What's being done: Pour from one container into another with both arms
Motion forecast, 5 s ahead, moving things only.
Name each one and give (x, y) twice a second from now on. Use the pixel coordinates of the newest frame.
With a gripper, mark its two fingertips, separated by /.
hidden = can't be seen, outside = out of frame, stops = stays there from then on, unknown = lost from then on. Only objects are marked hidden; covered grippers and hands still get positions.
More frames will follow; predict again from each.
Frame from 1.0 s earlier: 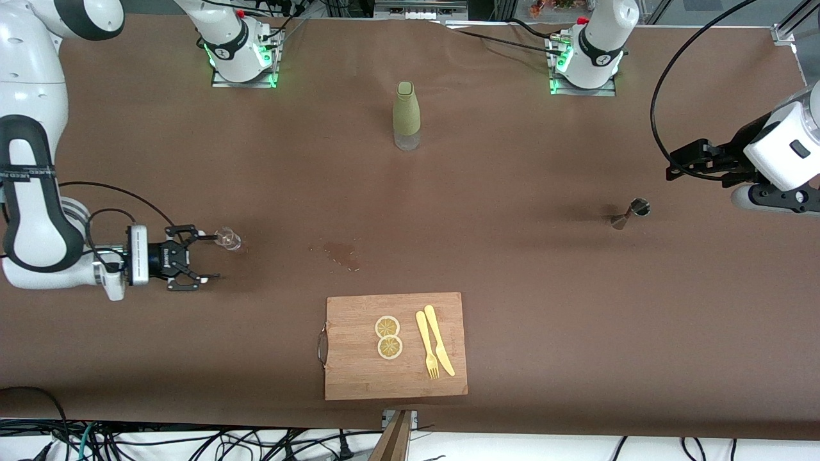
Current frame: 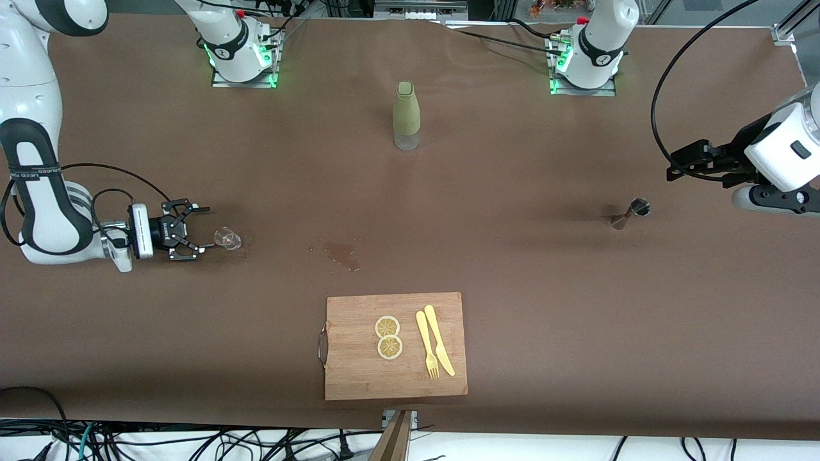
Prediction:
robot's right gripper: (215, 243)/(210, 210) (218, 246)/(213, 213) (221, 251)/(217, 217) (221, 253)/(218, 221) (223, 249)/(220, 217) (225, 241)/(221, 209) (219, 235)/(215, 204) (225, 223)/(219, 191) (227, 227)/(222, 195) (229, 233)/(225, 202) (234, 240)/(231, 208)

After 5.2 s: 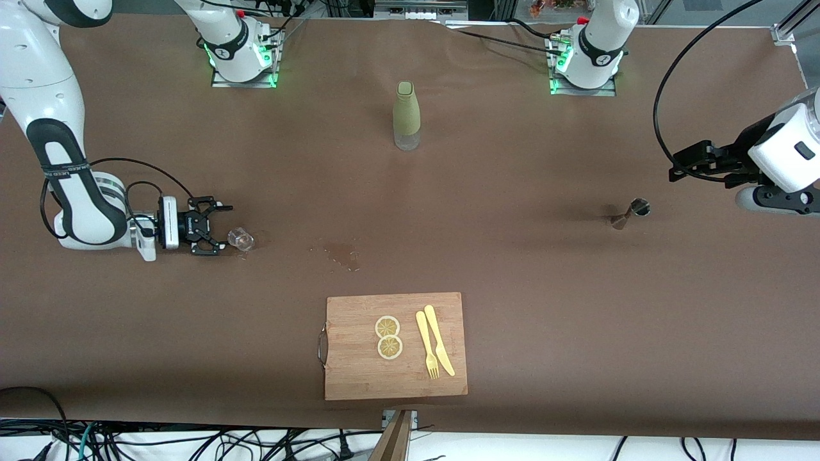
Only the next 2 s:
robot's right gripper: (234, 241)/(232, 209) (238, 243)/(236, 211) (222, 257)/(221, 224) (160, 256)/(165, 217) (99, 198)/(120, 156)

